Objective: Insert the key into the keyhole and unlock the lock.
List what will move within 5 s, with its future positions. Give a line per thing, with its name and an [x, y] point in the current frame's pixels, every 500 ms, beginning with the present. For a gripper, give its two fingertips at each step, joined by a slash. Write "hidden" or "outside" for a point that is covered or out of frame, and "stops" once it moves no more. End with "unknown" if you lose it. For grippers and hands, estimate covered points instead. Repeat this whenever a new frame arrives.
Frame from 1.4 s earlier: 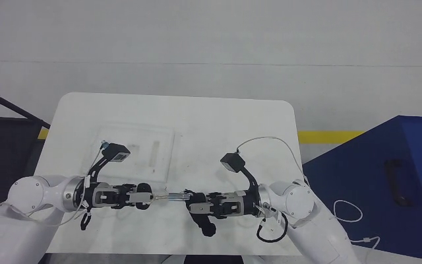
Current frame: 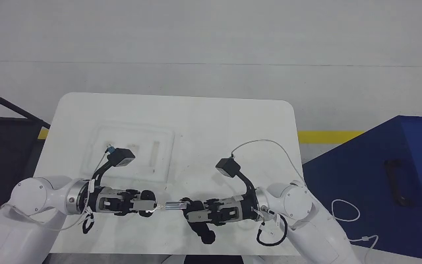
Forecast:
black sleeved chain lock: [194, 217] [193, 218] [193, 217] [194, 217] [194, 217] [194, 216] [194, 213] [195, 213] [197, 213] [202, 209] [203, 209]
small metal key: [160, 207] [160, 207] [162, 207] [163, 208] [163, 210] [163, 209] [160, 206] [165, 204] [177, 201] [176, 195] [175, 194]
robot's left gripper: [158, 205]/[158, 205] [159, 207]/[159, 207] [164, 203]/[164, 203] [169, 210]/[169, 210] [165, 210]/[165, 211] [167, 203]/[168, 210] [130, 160]/[111, 198] [97, 149]/[27, 150] stops
robot's right gripper: [186, 218]/[185, 218] [185, 219]/[185, 219] [184, 218]/[184, 218] [191, 213]/[191, 213] [188, 217]/[187, 217] [188, 216]/[187, 215] [192, 207]/[191, 207] [192, 206]/[191, 206] [193, 201]/[193, 201] [200, 178]/[217, 181] [232, 171]/[247, 153]

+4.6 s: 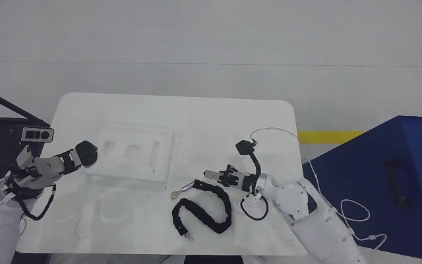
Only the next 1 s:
robot's right gripper: [204, 174]/[223, 172] [232, 172]/[247, 154] [232, 171]/[247, 154]

